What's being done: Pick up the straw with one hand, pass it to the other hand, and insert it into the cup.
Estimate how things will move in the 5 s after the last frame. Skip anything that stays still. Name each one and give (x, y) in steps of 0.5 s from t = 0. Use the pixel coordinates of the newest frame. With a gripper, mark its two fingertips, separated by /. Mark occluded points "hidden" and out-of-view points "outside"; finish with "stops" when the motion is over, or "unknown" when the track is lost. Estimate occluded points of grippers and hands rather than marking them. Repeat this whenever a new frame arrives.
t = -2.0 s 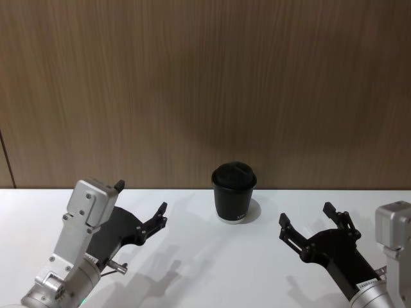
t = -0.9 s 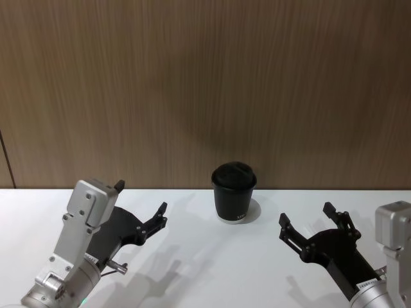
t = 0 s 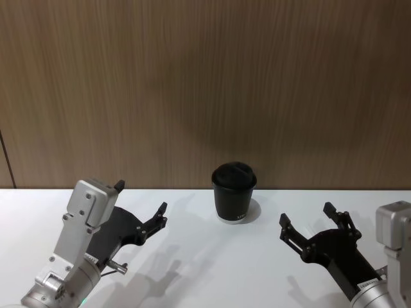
robot's right gripper: (285, 216)/(328, 205) (295, 216)/(334, 201) (310, 222)/(347, 211) (324, 234)/(361, 228) (325, 251)/(361, 240) (330, 263)/(365, 251) (334, 272)/(370, 261) (332, 282)/(367, 265) (333, 284)/(368, 270) (335, 285)/(370, 271) (337, 287)/(371, 270)

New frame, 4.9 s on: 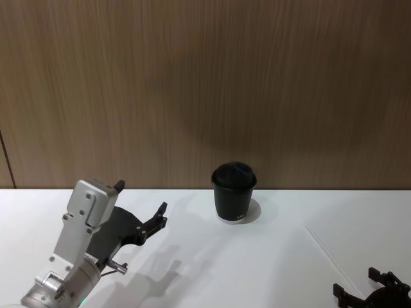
robot's right gripper: (336, 286)/(371, 270) (337, 289)/(371, 273) (334, 295)/(368, 277) (333, 302)/(366, 283) (336, 302)/(362, 287) (338, 302)/(360, 289) (340, 301)/(359, 290) (341, 301)/(357, 292) (343, 300)/(356, 293) (345, 300)/(355, 294) (347, 299)/(354, 295)

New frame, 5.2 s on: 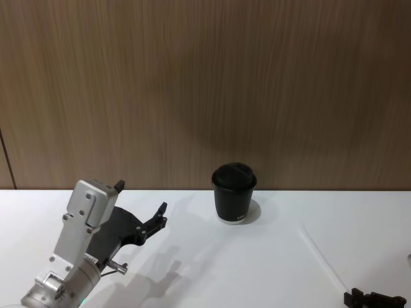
white straw: (331, 267) (326, 269) (334, 264) (339, 236) (344, 209) (338, 190) (310, 187) (282, 184) (269, 178) (265, 176) (264, 175)
robot's left gripper: (123, 182)/(164, 204) (123, 182)/(164, 204) (123, 182)/(163, 204) (123, 182)/(164, 204) (123, 182)/(164, 204) (123, 182)/(164, 204) (123, 182)/(164, 204) (123, 182)/(164, 204) (123, 182)/(164, 204) (125, 182)/(166, 204) (137, 180)/(176, 201)
robot's right gripper: (348, 299)/(354, 296) (350, 298)/(353, 297) (360, 291)/(361, 291) (379, 264)/(381, 263) (390, 235)/(391, 234) (383, 221)/(384, 220) (361, 218)/(362, 216) (334, 214)/(335, 212) (324, 209)/(325, 207) (321, 208)/(321, 206) (320, 208)/(320, 206)

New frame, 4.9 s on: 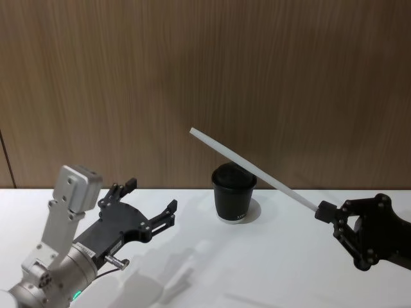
robot's left gripper: (134, 180)/(173, 203) (151, 176)/(187, 196) (175, 172)/(204, 190) (207, 163)/(227, 181) (237, 146)/(250, 166) (243, 139)/(253, 160) (245, 139)/(255, 162) (244, 137)/(256, 159) (239, 137)/(253, 157) (235, 140)/(249, 160) (236, 143)/(246, 159)

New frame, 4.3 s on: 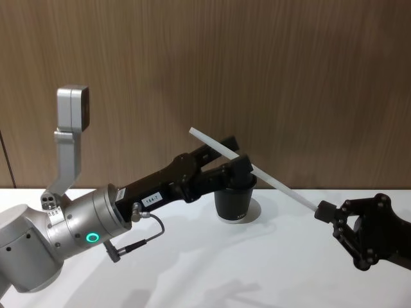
white straw: (264, 175) (263, 176) (263, 177) (262, 178) (261, 177) (253, 173) (236, 167) (214, 161) (191, 157) (179, 151) (184, 147)
robot's left gripper: (237, 139)/(250, 159) (234, 141)/(247, 160) (237, 146)/(244, 156) (235, 152)/(236, 153) (235, 152)/(235, 153) (231, 150)/(232, 151) (220, 146)/(221, 147) (206, 143)/(207, 144) (187, 142)/(189, 143) (172, 135)/(174, 136) (181, 131)/(182, 132)
robot's right gripper: (319, 208)/(320, 206) (319, 208)/(320, 206) (319, 208)/(320, 206) (319, 208)/(320, 206) (315, 212)/(319, 199) (308, 224)/(321, 186) (307, 233)/(325, 180) stops

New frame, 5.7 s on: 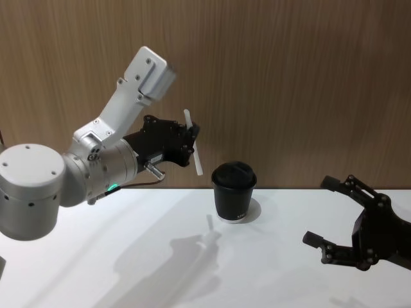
white straw: (193, 142) (204, 138) (211, 137) (218, 137) (217, 139) (218, 140) (219, 141) (217, 142) (212, 149) (204, 166) (219, 176)
robot's left gripper: (194, 126)/(196, 127) (204, 121)/(206, 122) (213, 118)/(214, 120) (219, 119)/(220, 120) (220, 121)/(221, 122) (219, 124)/(220, 125) (222, 125)/(223, 126) (218, 126)/(219, 127) (217, 129)/(219, 130) (217, 128)/(227, 135) (211, 124)/(236, 143)

